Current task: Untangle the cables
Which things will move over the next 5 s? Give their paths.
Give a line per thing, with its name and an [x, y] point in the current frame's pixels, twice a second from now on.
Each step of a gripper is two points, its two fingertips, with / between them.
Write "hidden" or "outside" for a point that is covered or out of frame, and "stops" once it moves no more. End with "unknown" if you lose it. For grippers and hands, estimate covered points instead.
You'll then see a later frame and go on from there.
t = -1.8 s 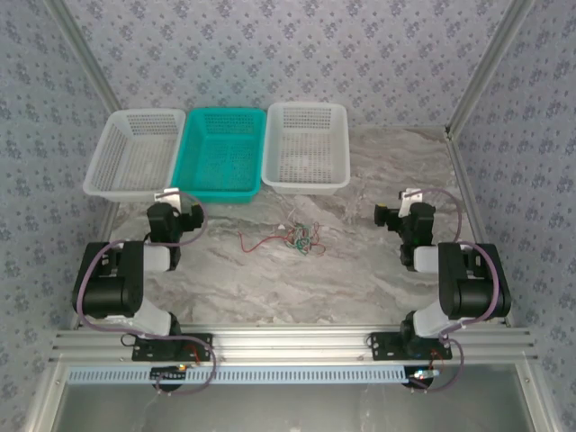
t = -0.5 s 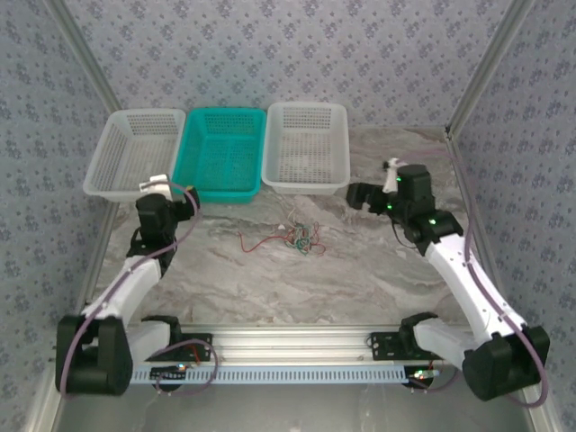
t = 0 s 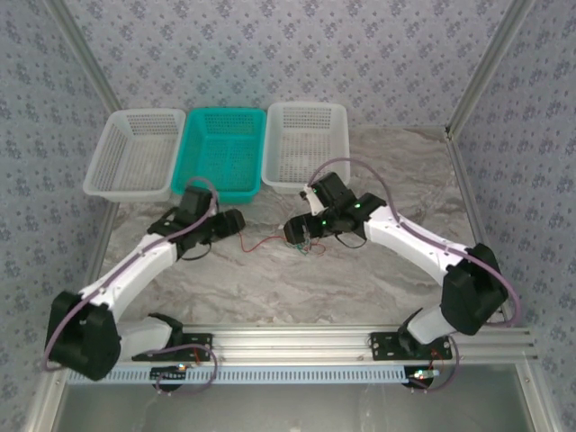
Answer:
red cable: [274, 240] [274, 240] [274, 219] [270, 211] [256, 201] [228, 184] [193, 168] [176, 136] [137, 129] [127, 143] [127, 161]
red cable: [311, 240] [311, 240] hidden hidden hidden [317, 239] [343, 252] [346, 250] stops
white cable: [300, 234] [300, 234] hidden hidden hidden hidden hidden [341, 246] stops
green cable: [302, 240] [302, 240] hidden hidden hidden hidden hidden [342, 248] stops
robot's left gripper: [222, 227]/[241, 219] [237, 245]/[248, 241] [245, 215]/[245, 215] [255, 210]/[255, 209] [203, 173]/[204, 173] [176, 165]/[177, 165] [143, 158]/[143, 157] [118, 129]/[118, 128] [67, 109]/[68, 109] [72, 126]/[73, 125] [69, 126]/[94, 102]
robot's right gripper: [288, 233]/[316, 224] [280, 243]/[308, 231] [272, 252]/[290, 223] [279, 225]/[288, 211] [287, 225]/[293, 218] [304, 233]/[306, 230] [319, 233]/[321, 232] [309, 231]/[336, 215] [312, 218]/[340, 203] [314, 211]/[343, 197] [315, 211]/[345, 198]

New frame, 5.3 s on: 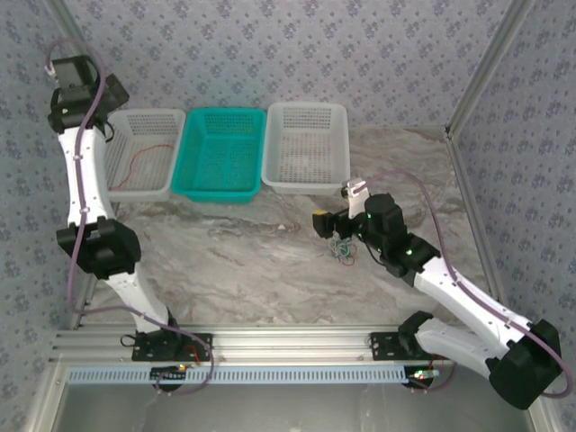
red cable: [347, 247] [347, 247] [347, 247] [347, 247] [347, 247] [338, 235] [317, 203] [313, 195] [310, 192] [304, 195] [297, 204]
white cable: [341, 245] [341, 245] [341, 245] [341, 245] [341, 245] [331, 238] [306, 220] [300, 214] [293, 223] [295, 228] [293, 231]
green cable: [342, 247] [342, 247] [342, 247] [342, 247] [342, 247] [333, 239] [309, 218] [303, 213] [299, 218] [299, 225] [295, 232]
robot's left gripper: [76, 104]/[110, 85] [190, 104]/[226, 101] [307, 195]/[331, 208] [354, 216]/[368, 230] [363, 223]/[368, 228] [362, 223]/[362, 223] [332, 181]/[333, 181] [326, 184]/[326, 184] [325, 175]/[325, 175] [316, 172]/[316, 173] [300, 186]/[301, 186]
robot's right gripper: [316, 211]/[345, 197] [337, 202]/[370, 201] [365, 213]/[389, 231] [394, 220]/[408, 247] [403, 223]/[416, 251] [401, 223]/[415, 250] [349, 215]/[369, 217] [306, 226]/[322, 213] [307, 215]/[318, 207] [316, 223]/[320, 221] [305, 241]/[331, 223]

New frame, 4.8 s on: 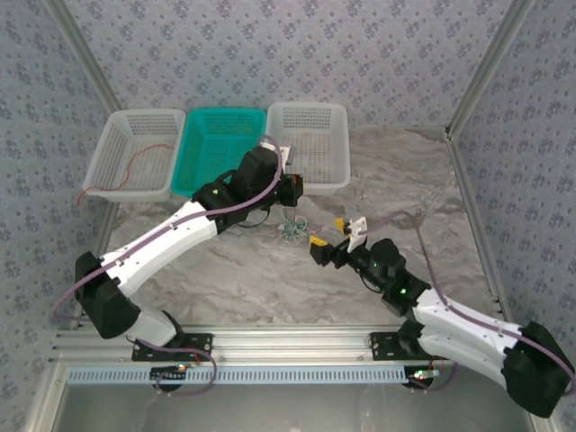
red cable: [295, 202] [300, 209] [293, 200] [281, 202] [268, 204] [230, 205] [176, 207] [200, 174] [167, 155] [158, 153] [149, 151]
white cable: [292, 229] [293, 234] hidden hidden hidden hidden hidden [332, 248] stops
green cable: [294, 229] [297, 235] hidden hidden hidden hidden hidden [330, 250] stops
robot's left gripper: [302, 181]/[303, 181] [309, 189]/[310, 189] [287, 179]/[287, 179] [246, 174]/[246, 174] [216, 177]/[217, 177] [157, 182]/[158, 182] [152, 191]/[153, 190] [153, 154]/[154, 154] [101, 83]/[102, 83] [91, 67]/[91, 67] [109, 117]/[136, 99]
robot's right gripper: [311, 236]/[334, 221] [290, 242]/[313, 217] [296, 224]/[300, 221] [302, 225]/[305, 222] [311, 220]/[314, 217] [321, 224]/[326, 220] [316, 234]/[340, 222] [331, 202]/[360, 193] [330, 205]/[359, 199] [335, 197]/[366, 189] [334, 199]/[365, 191]

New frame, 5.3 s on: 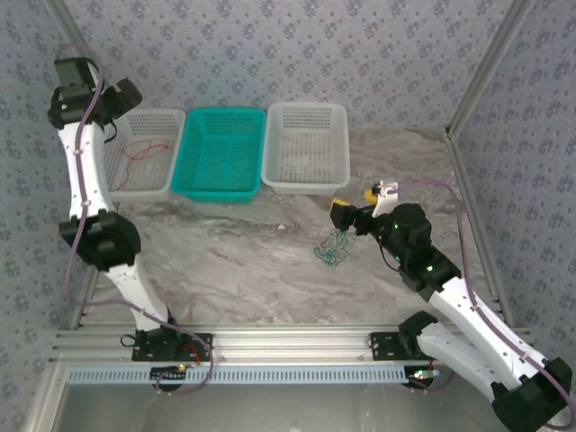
white cable: [332, 248] [332, 248] [332, 248] [324, 243] [315, 237] [307, 231] [311, 232] [308, 222] [285, 218] [272, 219] [272, 222]
green cable: [330, 250] [330, 250] [330, 250] [326, 244] [321, 238] [317, 231] [320, 236] [328, 246] [334, 248] [332, 240] [324, 232]
robot's left gripper: [102, 110]/[131, 91] [199, 141]/[226, 132] [305, 207]/[329, 214] [328, 218]/[340, 222] [331, 219]/[332, 219] [329, 200]/[330, 201] [326, 198]/[326, 198] [289, 180]/[289, 180] [215, 160]/[216, 160] [222, 199]/[223, 199] [207, 171]/[208, 171]
robot's right gripper: [335, 199]/[365, 192] [356, 204]/[385, 212] [363, 215]/[386, 231] [365, 213]/[388, 230] [352, 220]/[377, 231] [311, 240]/[336, 227] [306, 221]/[316, 216] [312, 230]/[321, 227] [317, 230]/[325, 227] [323, 222]/[328, 221] [315, 237]/[340, 228]

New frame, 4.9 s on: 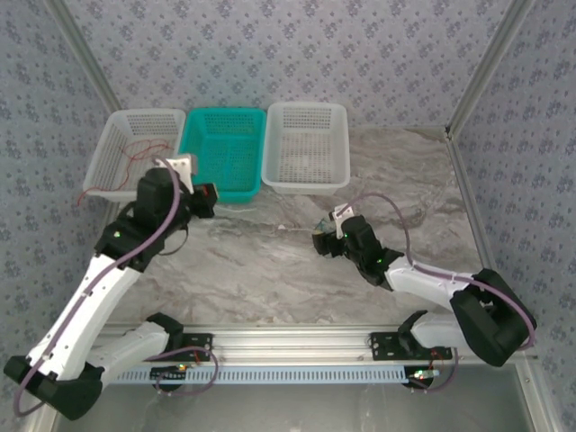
white cable: [273, 222] [268, 221] [265, 215] [250, 209] [234, 207] [227, 200] [229, 195] [232, 190] [235, 199] [262, 210] [288, 219]
green cable: [328, 229] [311, 239] [311, 239] hidden [316, 243] [311, 232] [307, 235] [302, 238] [297, 240] [294, 237] [297, 235]
robot's left gripper: [212, 185]/[212, 185] [223, 156]/[224, 156] [216, 148]/[217, 148] [162, 144]/[162, 144] [123, 147]/[124, 147] [102, 138]/[103, 138] [171, 133]/[172, 133] [182, 132]/[183, 132] [144, 139]/[145, 139] [158, 226]/[185, 218] [259, 199]/[277, 211]
robot's right gripper: [317, 232]/[340, 223] [311, 246]/[333, 229] [288, 241]/[299, 225] [297, 235]/[305, 226] [297, 231]/[307, 220] [300, 221]/[306, 215] [286, 248]/[306, 223] [263, 222]/[283, 195] [262, 216]/[262, 215] [278, 192]/[279, 191] [278, 197]/[279, 196]

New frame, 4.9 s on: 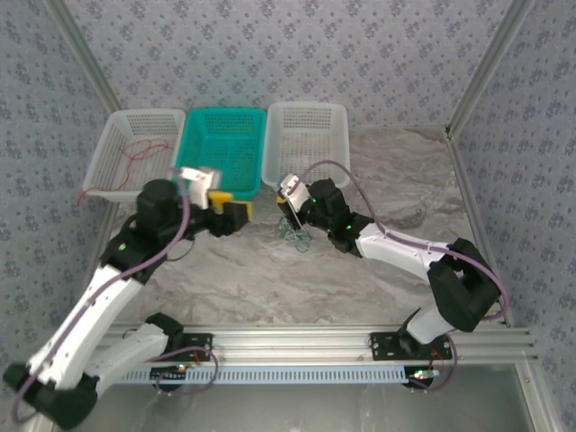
white cable: [286, 220] [294, 217] [299, 216] [301, 212] [305, 205] [312, 207] [315, 214] [293, 197] [273, 194] [261, 199] [253, 206]
green cable: [296, 235] [301, 235] [303, 234] [307, 234] [311, 232] [315, 232] [316, 238] [315, 225] [314, 216] [300, 215] [277, 219]
robot's left gripper: [232, 195]/[251, 203] [290, 216]/[309, 226] [298, 224]/[315, 226] [296, 227]/[319, 240] [295, 208]/[319, 226] [300, 204]/[323, 224] [309, 203]/[315, 207] [296, 192]/[296, 192] [260, 175]/[261, 175] [187, 151]/[187, 151] [211, 152]/[212, 152]
robot's right gripper: [278, 197]/[279, 196] [280, 196]/[280, 195] [284, 193]/[285, 192] [287, 184]/[288, 184] [290, 185]/[291, 184] [301, 182]/[302, 182] [308, 191]/[309, 191] [314, 192]/[316, 193] [306, 220]/[317, 218] [317, 215]/[324, 214] [305, 232]/[327, 225]

